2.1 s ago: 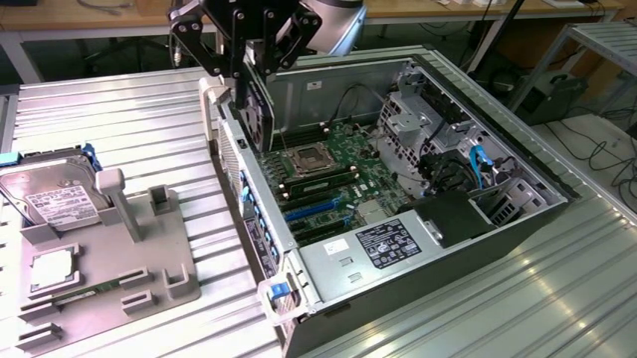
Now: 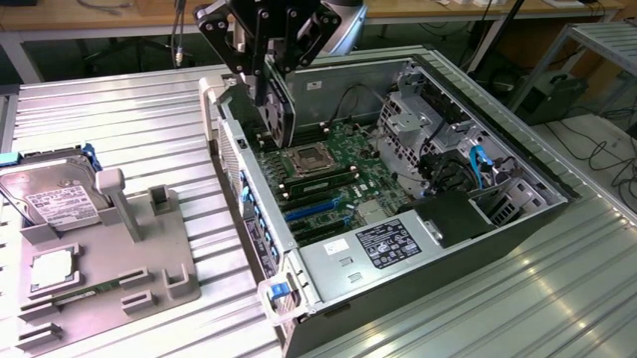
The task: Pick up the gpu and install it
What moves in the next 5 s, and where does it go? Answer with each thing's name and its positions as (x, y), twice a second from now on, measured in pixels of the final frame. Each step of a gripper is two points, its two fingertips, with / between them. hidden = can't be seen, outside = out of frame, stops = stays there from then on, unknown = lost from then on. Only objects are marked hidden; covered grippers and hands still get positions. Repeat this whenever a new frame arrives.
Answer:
graphics card with black fan: (271, 95) (275, 95) (279, 94) (283, 93) (287, 92) (291, 92) (295, 92) (300, 92) (304, 91) (308, 90) (311, 89)
gripper: (275, 98)/(260, 100) (279, 97)/(263, 100) (282, 97)/(267, 99) (286, 96)/(271, 98) (290, 96)/(275, 98) (294, 95)/(279, 97) (300, 94)/(285, 96) (303, 94)/(289, 96) (306, 93)/(292, 96) (312, 93)/(298, 95) (316, 92)/(302, 95)

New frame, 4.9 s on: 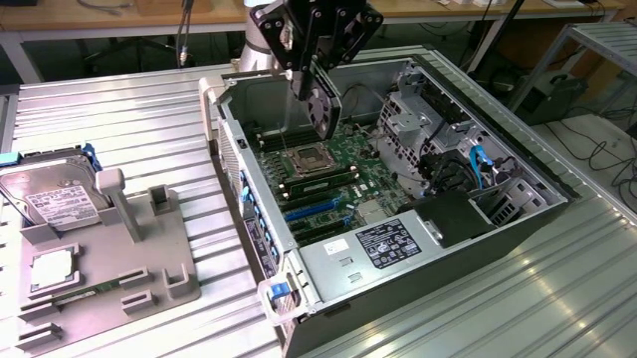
graphics card with black fan: (311, 89) (314, 89) (318, 89) (322, 89) (325, 88) (329, 88) (332, 87) (334, 87) (337, 87) (340, 86) (344, 86)
gripper: (315, 92)/(301, 95) (319, 92)/(305, 94) (323, 91)/(309, 94) (327, 91)/(314, 93) (332, 91)/(318, 93) (335, 91)/(322, 93) (337, 90)/(324, 93) (339, 90)/(326, 92) (341, 90)/(328, 92) (344, 90)/(331, 92) (348, 89)/(336, 91)

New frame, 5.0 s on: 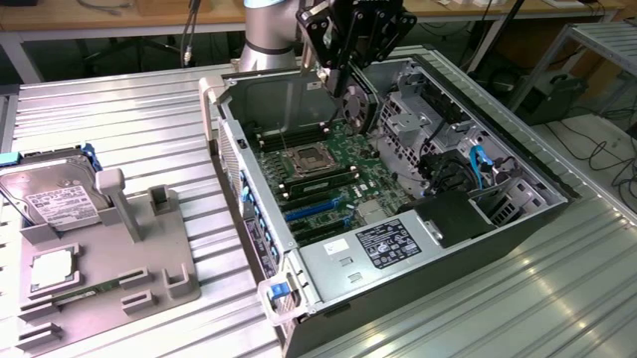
graphics card with black fan: (344, 86) (348, 85) (352, 85) (356, 84) (360, 83) (364, 83) (367, 83) (371, 83) stops
gripper: (348, 89)/(336, 91) (352, 89)/(340, 91) (356, 89)/(343, 91) (360, 88)/(348, 90) (364, 88)/(352, 90) (368, 87)/(356, 89) (372, 87)/(361, 89) (376, 86)/(364, 88) stops

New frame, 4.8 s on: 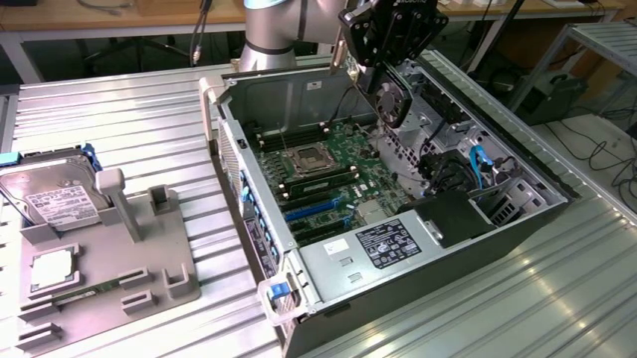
graphics card with black fan: (375, 82) (375, 82) (375, 82) (373, 80) (370, 79) (366, 77) stops

